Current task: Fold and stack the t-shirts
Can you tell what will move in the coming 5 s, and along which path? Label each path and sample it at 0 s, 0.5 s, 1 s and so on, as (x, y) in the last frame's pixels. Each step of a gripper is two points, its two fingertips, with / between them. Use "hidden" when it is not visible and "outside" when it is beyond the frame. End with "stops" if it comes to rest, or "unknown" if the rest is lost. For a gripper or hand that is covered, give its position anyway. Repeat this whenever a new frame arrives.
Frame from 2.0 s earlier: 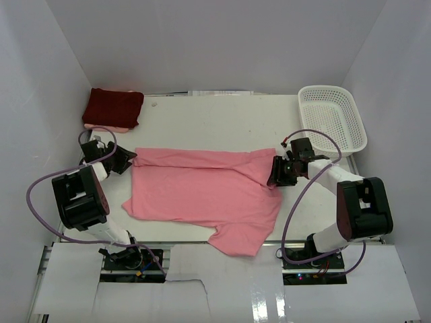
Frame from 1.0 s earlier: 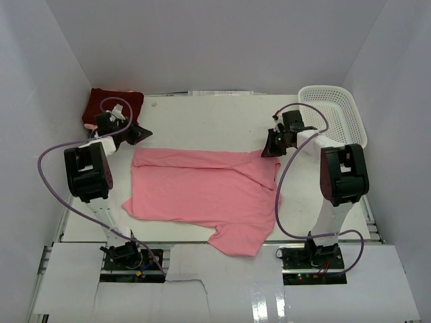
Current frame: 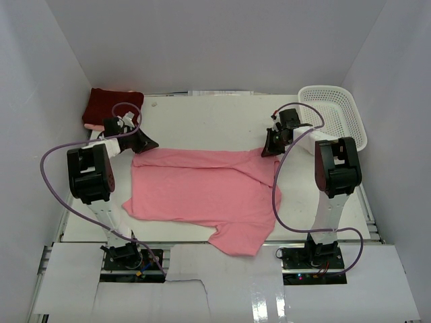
pink t-shirt: (211, 192) (211, 192) (212, 186) (213, 174) (215, 170) stops
robot's left gripper: (158, 145)/(158, 145) (159, 149)/(159, 149) (161, 147)/(161, 147) (161, 138)/(161, 138) (161, 138)/(161, 138) (176, 118)/(176, 118) (213, 125)/(213, 125) (225, 129)/(225, 129) (234, 133)/(234, 133) (233, 140)/(233, 140) (233, 141)/(233, 141)
robot's right gripper: (263, 155)/(263, 155) (262, 154)/(263, 154) (260, 146)/(260, 146) (261, 133)/(261, 133) (265, 128)/(266, 128) (251, 122)/(257, 123) (242, 130)/(249, 131) (242, 135)/(249, 136) (242, 133)/(249, 134) (241, 132)/(248, 133) (245, 135)/(246, 135)

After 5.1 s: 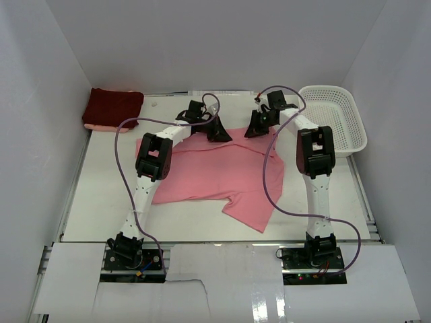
robot's right gripper: (245, 136)/(246, 136) (242, 141)/(244, 141) (240, 153)/(246, 156) (237, 133)/(242, 135) (236, 140)/(241, 142) (235, 130)/(240, 132) (236, 135)/(241, 136) (238, 144)/(243, 146) (237, 132)/(241, 134) (240, 130)/(245, 132) (241, 131)/(246, 133)

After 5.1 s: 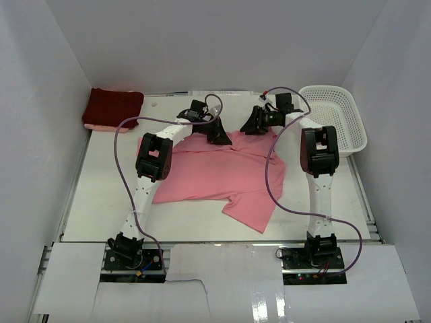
robot's left gripper: (232, 145)/(232, 145) (231, 145)/(231, 145) (231, 145)/(231, 145) (231, 145)/(231, 145) (231, 145)/(231, 145) (231, 145)/(231, 145) (231, 146)/(231, 146) (228, 145)/(228, 145) (196, 114)/(196, 114) (166, 151)/(166, 151) (158, 152)/(159, 152)
robot's right gripper: (241, 130)/(246, 132) (241, 128)/(246, 130) (238, 136)/(243, 138) (237, 139)/(242, 140) (239, 143)/(239, 143) (240, 147)/(240, 147) (235, 165)/(242, 170) (234, 134)/(242, 136) (252, 134)/(253, 134) (258, 132)/(259, 132) (261, 134)/(261, 134)

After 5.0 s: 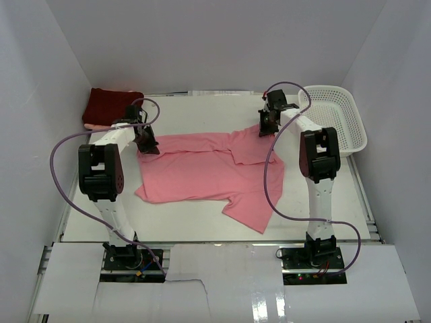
pink t-shirt: (215, 171) (216, 168) (216, 156) stops
robot's left gripper: (159, 153)/(159, 152) (156, 151)/(156, 151) (155, 137)/(155, 137) (154, 129)/(157, 127) (120, 135)/(130, 128) (118, 174)/(135, 156) (127, 189)/(138, 170) (127, 191)/(136, 171) (125, 189)/(134, 169) (125, 188)/(134, 168) (130, 189)/(136, 172)
robot's right gripper: (260, 134)/(261, 134) (265, 129)/(265, 129) (267, 122)/(267, 122) (266, 114)/(277, 115) (267, 127)/(285, 128) (262, 184)/(280, 183) (260, 208)/(275, 208) (251, 213)/(266, 211) (256, 210)/(266, 208) (259, 208)/(260, 208) (258, 208)/(260, 208)

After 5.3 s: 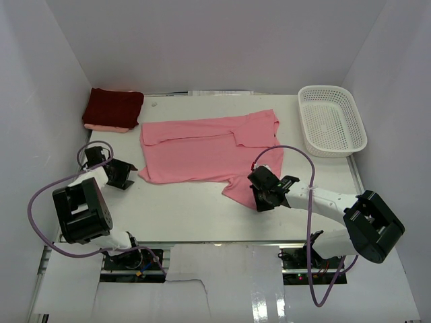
pink t-shirt: (216, 153) (216, 153) (216, 153) (216, 153) (216, 154) (215, 156) (214, 154) (213, 151) (212, 148) (212, 145) (211, 143)
robot's left gripper: (132, 183)/(136, 170) (139, 175)/(143, 163) (139, 176)/(142, 167) (142, 176)/(142, 176) (137, 178)/(137, 178) (133, 182)/(133, 182) (133, 182)/(133, 182) (132, 176)/(132, 176) (131, 171)/(131, 171) (131, 161)/(131, 161) (130, 154)/(130, 154)
robot's right gripper: (258, 208)/(259, 208) (258, 208)/(260, 208) (258, 208)/(260, 208) (258, 208)/(259, 208) (262, 206)/(262, 206) (266, 203)/(266, 202) (269, 180)/(269, 180) (274, 163)/(274, 163) (273, 152)/(274, 151) (270, 140)/(271, 140) (270, 128)/(270, 128)

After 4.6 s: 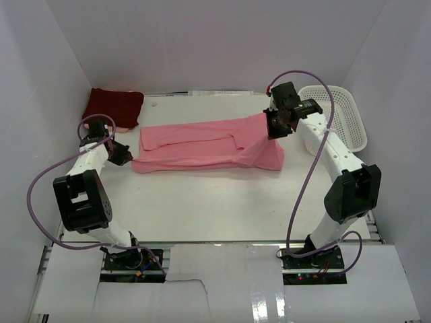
robot's left gripper: (131, 158)/(131, 158) (130, 152)/(130, 152) (133, 146)/(133, 146) (135, 144)/(135, 144) (135, 145)/(135, 145) (136, 144)/(136, 144) (135, 147)/(140, 137) (128, 138)/(135, 126) (167, 134)/(178, 126) (190, 138)/(202, 134) (214, 151)/(225, 148)
robot's right gripper: (270, 137)/(271, 137) (270, 126)/(271, 126) (268, 123)/(268, 123) (268, 118)/(268, 118) (266, 118)/(266, 118) (265, 113)/(265, 113) (259, 109)/(266, 109) (258, 121)/(265, 121) (248, 140)/(253, 141) (242, 140)/(249, 143) (243, 141)/(247, 143)

